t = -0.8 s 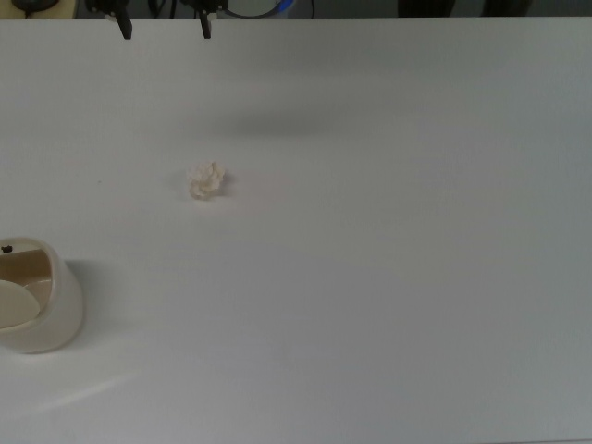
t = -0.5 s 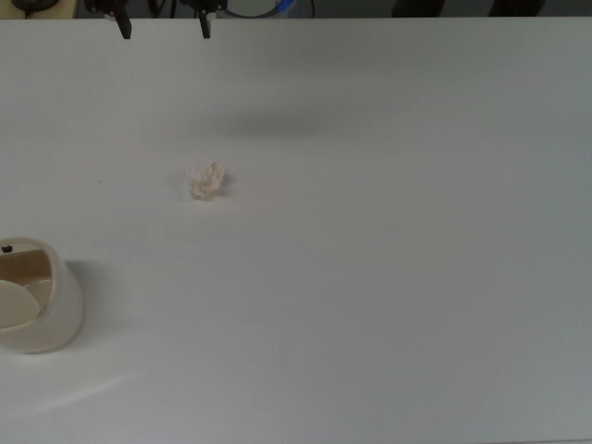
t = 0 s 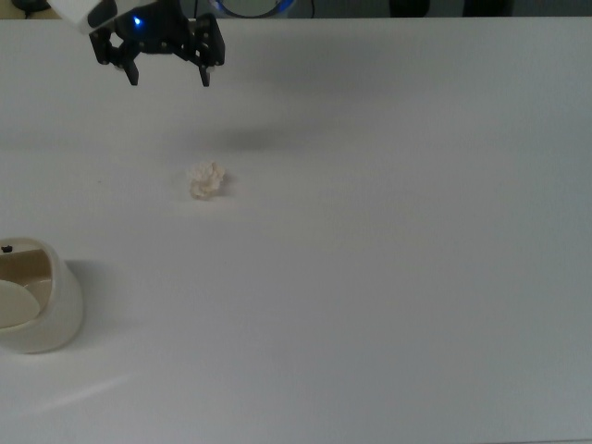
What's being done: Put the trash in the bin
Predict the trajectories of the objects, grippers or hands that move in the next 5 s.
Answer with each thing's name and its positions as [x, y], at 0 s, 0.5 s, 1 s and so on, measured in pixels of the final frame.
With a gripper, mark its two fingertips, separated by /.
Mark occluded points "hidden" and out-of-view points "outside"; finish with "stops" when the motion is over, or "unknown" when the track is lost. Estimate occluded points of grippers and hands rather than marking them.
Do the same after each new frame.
crumpled paper ball: [206, 180] [206, 180] [206, 180] [206, 180] [205, 182] [172, 193] [105, 195] [32, 225] [20, 268] hidden hidden
gripper: [137, 80]/[202, 81] [148, 118]/[207, 121] [160, 153]/[215, 159] [180, 173]/[232, 181] [186, 185]/[222, 190] [172, 197]/[187, 201] [106, 196]/[117, 200] [19, 221]/[29, 227] [12, 277]/[23, 286] outside/[23, 294] [22, 206]/[66, 240]

